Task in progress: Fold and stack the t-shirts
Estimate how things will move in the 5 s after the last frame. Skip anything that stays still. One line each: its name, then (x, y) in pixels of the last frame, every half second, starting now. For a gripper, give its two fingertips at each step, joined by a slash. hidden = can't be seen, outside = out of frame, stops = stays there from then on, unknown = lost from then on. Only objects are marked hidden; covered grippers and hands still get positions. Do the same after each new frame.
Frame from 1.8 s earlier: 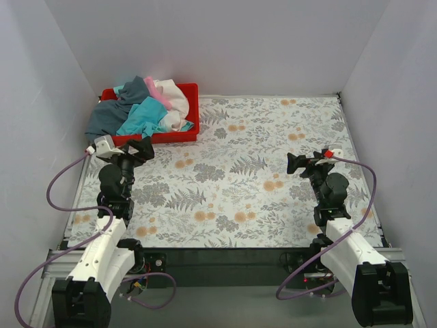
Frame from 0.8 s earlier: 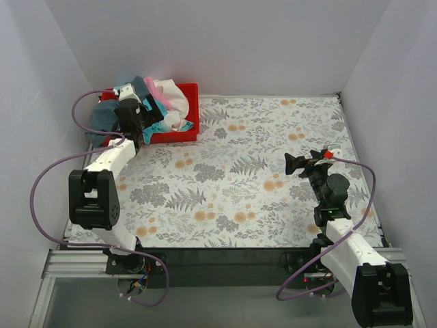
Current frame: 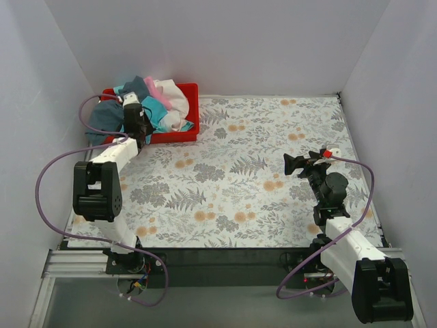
turquoise t-shirt: (145, 117) (152, 109) (184, 125) (199, 144) (202, 151) (200, 149) (199, 149) (201, 150) (212, 154) (237, 158) (236, 174)
robot's left gripper: (152, 123)/(152, 123) (159, 81)/(159, 81) (184, 83)/(184, 83) (229, 139)/(237, 128) (203, 140)/(213, 129) (190, 159)/(199, 149) (189, 164)/(196, 156) (193, 162)/(193, 162) (193, 146)/(193, 146) (205, 140)/(206, 139) (204, 151)/(210, 144)
robot's right gripper: (287, 153)/(309, 151) (287, 154)/(309, 151) (284, 156)/(305, 154) (281, 156)/(302, 152) (233, 156)/(249, 145) (203, 164)/(217, 152) (209, 164)/(216, 159) (220, 160)/(220, 160) (250, 145)/(250, 145) (286, 140)/(286, 140) (259, 160)/(275, 156)

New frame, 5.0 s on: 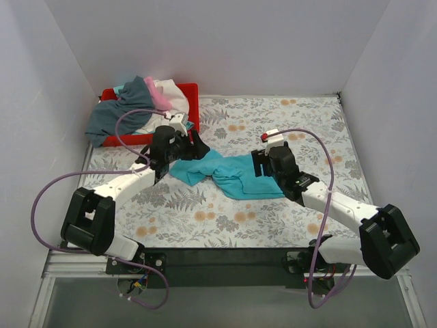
turquoise t-shirt: (236, 174) (242, 174) (242, 174) (242, 174) (244, 173) (255, 168) (260, 165) (262, 164) (264, 162) (264, 165) (266, 175)
robot's left gripper: (204, 151)/(210, 145) (214, 166)/(221, 160) (214, 166)/(221, 160) (214, 166)/(221, 159) (213, 166)/(220, 159) (216, 167)/(223, 161) (234, 169)/(246, 164) (234, 159)/(243, 156) (236, 151)/(236, 151) (244, 141)/(244, 141) (218, 140)/(224, 140)
robot's right gripper: (258, 161)/(274, 157) (267, 178)/(283, 177) (272, 187)/(285, 186) (278, 185)/(282, 185) (280, 181)/(280, 181) (286, 124)/(286, 124) (285, 116)/(285, 116) (286, 112)/(286, 112) (294, 110)/(294, 110) (316, 102)/(316, 102) (309, 114)/(309, 114)

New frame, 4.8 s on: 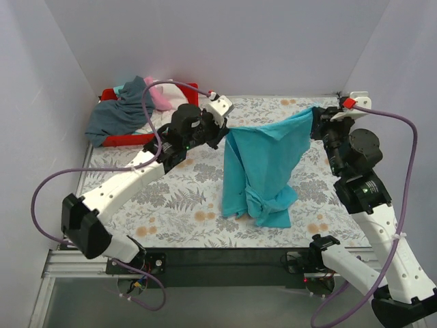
turquoise t-shirt: (264, 168) (268, 181) (268, 182) (268, 182) (268, 182) (268, 182) (268, 182) (264, 182) (257, 183) (249, 184) (248, 184)
robot's left gripper: (232, 135)/(232, 135) (222, 147)/(233, 145) (226, 184)/(236, 182) (227, 195)/(236, 194) (230, 200)/(240, 200) (233, 200)/(237, 200) (231, 191)/(231, 191) (196, 159)/(196, 159) (183, 165)/(193, 156) (184, 159)/(194, 152) (187, 159)/(195, 153)
robot's right gripper: (316, 107)/(316, 107) (304, 124)/(304, 124) (304, 126)/(304, 126) (306, 128)/(306, 128) (306, 128)/(306, 128) (307, 128)/(307, 128) (309, 129)/(309, 129) (312, 133)/(312, 133) (302, 150)/(302, 150) stops

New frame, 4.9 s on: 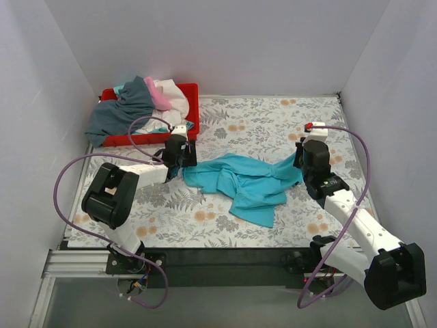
turquoise t-shirt: (248, 184) (248, 184) (250, 180) (259, 149) (261, 157) (262, 165) (258, 176) (246, 138) (245, 113) (246, 131) (247, 153)
robot's left gripper: (186, 160)/(195, 153) (189, 161)/(193, 157) (187, 148)/(187, 148) (160, 93)/(160, 93) (146, 71)/(146, 71) (125, 77)/(125, 77) (161, 82)/(161, 82) (175, 91)/(175, 91) (158, 85)/(158, 85) (139, 96)/(139, 96) (143, 90)/(143, 90)
robot's right gripper: (301, 150)/(301, 150) (302, 151)/(302, 151) (309, 144)/(309, 144) (336, 92)/(336, 92) (365, 67)/(365, 67) outside (362, 68)/(362, 68) (321, 69)/(321, 69) (352, 66)/(352, 66) (406, 67)/(406, 67) (379, 61)/(379, 61)

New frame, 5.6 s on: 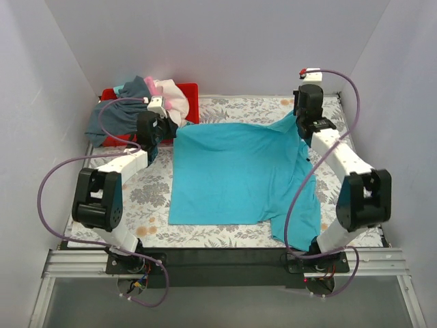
robot's left gripper: (180, 125)/(180, 125) (167, 113)/(178, 100) (216, 151)/(228, 142) (217, 165)/(229, 156) (216, 165)/(229, 156) (217, 164)/(229, 155) (215, 164)/(228, 155) (183, 169)/(194, 153) (170, 197)/(177, 178) (173, 219)/(179, 201) (174, 217)/(177, 209)
robot's right gripper: (306, 101)/(306, 101) (285, 88)/(307, 90) (271, 119)/(282, 119) (271, 132)/(280, 133) (275, 138)/(276, 138) (266, 108)/(268, 108) (258, 120)/(272, 120) (268, 142)/(284, 142) (278, 152)/(294, 153) (281, 153)/(297, 155) (281, 153)/(297, 155)

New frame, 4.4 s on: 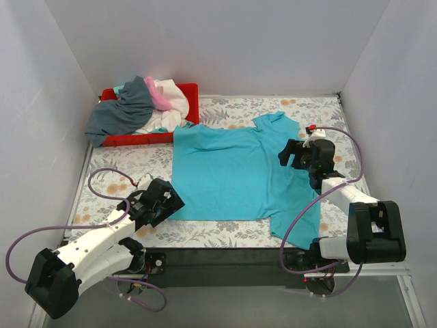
turquoise t-shirt: (248, 176) (248, 176) (248, 176) (248, 176) (248, 176) (249, 174) (250, 173) (252, 171) (251, 168) (250, 161) (250, 156)
robot's left gripper: (172, 216)/(178, 197) (174, 218)/(178, 206) (176, 214)/(176, 213) (173, 217)/(175, 210) (171, 217)/(172, 212) (173, 211)/(173, 211) (181, 195)/(181, 195) (176, 175)/(176, 175) (172, 172)/(172, 172) (168, 167)/(168, 167) (170, 162)/(170, 162)
robot's right gripper: (281, 154)/(297, 155) (282, 153)/(298, 155) (281, 154)/(297, 155) (281, 154)/(297, 155) (281, 154)/(297, 155) (281, 154)/(297, 155) (280, 158)/(295, 159) (280, 155)/(295, 157) (281, 143)/(297, 146) (280, 132)/(296, 133) (282, 134)/(299, 136)

